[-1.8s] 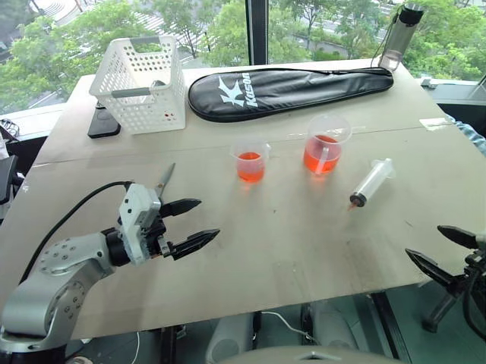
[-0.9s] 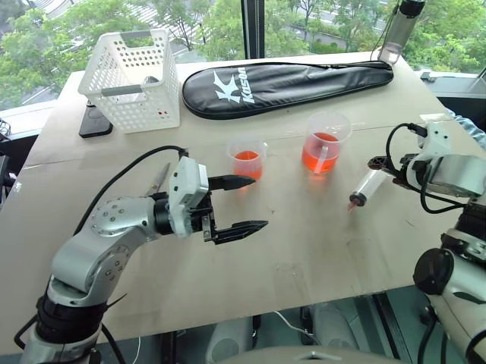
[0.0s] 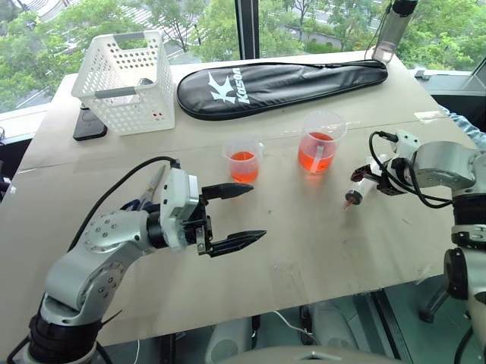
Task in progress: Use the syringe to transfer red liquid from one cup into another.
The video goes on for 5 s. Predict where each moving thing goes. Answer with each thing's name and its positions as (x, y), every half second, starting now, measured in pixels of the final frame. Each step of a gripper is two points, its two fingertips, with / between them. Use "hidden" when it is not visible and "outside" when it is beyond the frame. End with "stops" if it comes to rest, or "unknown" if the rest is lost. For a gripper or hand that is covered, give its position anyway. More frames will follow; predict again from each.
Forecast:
clear plastic syringe: (366, 182) (378, 199) (390, 216) (397, 209) (398, 127) (377, 72) (344, 71) (330, 90) (324, 98) (319, 102) (319, 107)
left gripper: (254, 187)/(267, 231) (256, 187)/(269, 231) (258, 187)/(272, 231) (260, 183)/(274, 227) (261, 167)/(276, 209) (259, 106)/(280, 142) (260, 34)/(288, 65) (280, 19)/(306, 49) (299, 30)/(320, 58) (309, 34)/(325, 61) (316, 37)/(328, 65)
right gripper: (358, 174)/(350, 179) (370, 193)/(362, 199) (382, 212)/(375, 219) (391, 208)/(382, 214) (395, 131)/(376, 139) (377, 79)/(356, 81) (347, 77)/(328, 75) (335, 95)/(317, 93) (330, 102)/(312, 100) (327, 103)/(307, 104) (327, 106)/(305, 112)

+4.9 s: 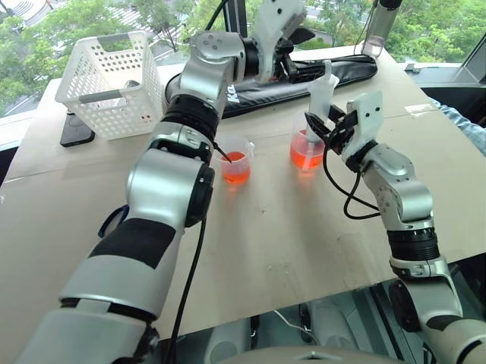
clear plastic syringe: (319, 107) (319, 108) (320, 108) (319, 109) (317, 110) (317, 109) (317, 107) (317, 105) (317, 99) (327, 90) (325, 86)
left gripper: (315, 35)/(328, 64) (318, 46)/(327, 67) (321, 56)/(327, 69) (321, 64)/(325, 71) (319, 65)/(323, 71) (319, 60)/(323, 66) (319, 56)/(322, 63) (315, 47)/(324, 61) (307, 27)/(328, 58) (296, 38)/(317, 58) (304, 63)/(329, 82)
right gripper: (327, 105)/(305, 112) (327, 106)/(305, 113) (327, 107)/(306, 113) (326, 108)/(305, 115) (325, 109)/(305, 116) (325, 108)/(305, 115) (325, 108)/(305, 115) (325, 107)/(304, 113) (325, 102)/(301, 108) (335, 94)/(311, 99) (334, 94)/(311, 100)

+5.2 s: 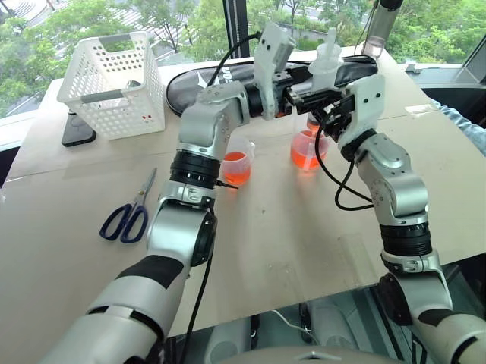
clear plastic syringe: (321, 85) (320, 83) (318, 80) (275, 86) (231, 91) (208, 97) (215, 101) (217, 103) (218, 107) (220, 111) (221, 114)
left gripper: (313, 71)/(339, 93) (315, 72)/(336, 89) (314, 70)/(333, 83) (272, 76)/(288, 85) (229, 82)/(243, 87) (210, 92)/(224, 97) (214, 95)/(231, 102) (215, 96)/(233, 106) (216, 99)/(234, 110) (218, 103)/(235, 113) (220, 104)/(237, 114)
right gripper: (330, 96)/(308, 102) (327, 94)/(305, 101) (331, 82)/(298, 97) (324, 76)/(291, 97) (316, 71)/(285, 98) (291, 52)/(257, 78) (242, 53)/(217, 71) (220, 49)/(194, 67) (225, 55)/(204, 66) (230, 61)/(214, 66) (238, 64)/(225, 68)

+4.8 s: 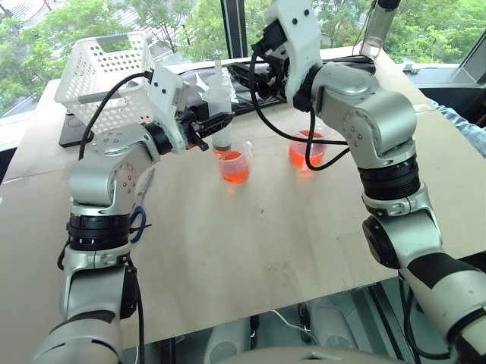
clear plastic syringe: (220, 113) (223, 115) (226, 116) (228, 119) (229, 121) (230, 126) (221, 114) (206, 92) (208, 102) (211, 104) (190, 94)
left gripper: (219, 104)/(235, 114) (222, 104)/(239, 114) (224, 105)/(242, 115) (226, 107)/(243, 118) (228, 109)/(244, 119) (229, 111)/(246, 122) (221, 99)/(237, 107) (205, 80)/(220, 85) (205, 89)/(219, 92) (208, 91)/(222, 93) (184, 77)/(198, 80)
right gripper: (241, 63)/(227, 67) (233, 65)/(221, 70) (226, 66)/(216, 73) (225, 70)/(215, 78) (224, 74)/(214, 82) (226, 83)/(216, 90) (230, 89)/(216, 98) (245, 85)/(222, 104) (264, 88)/(238, 113) (265, 92)/(240, 117) (272, 95)/(246, 120)

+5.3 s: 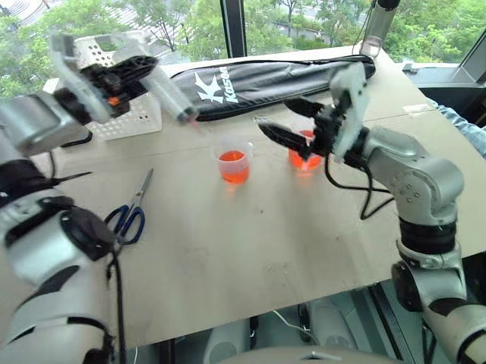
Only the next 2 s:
clear plastic syringe: (157, 82) (179, 180) (194, 174) stops
left gripper: (147, 58)/(159, 61) (181, 162)/(191, 166) (199, 160)/(208, 165) (191, 155)/(203, 161) (195, 149)/(221, 164)
right gripper: (283, 101)/(257, 124) (313, 189)/(302, 231) (323, 185)/(307, 225) (347, 182)/(326, 218) (378, 180)/(352, 209)

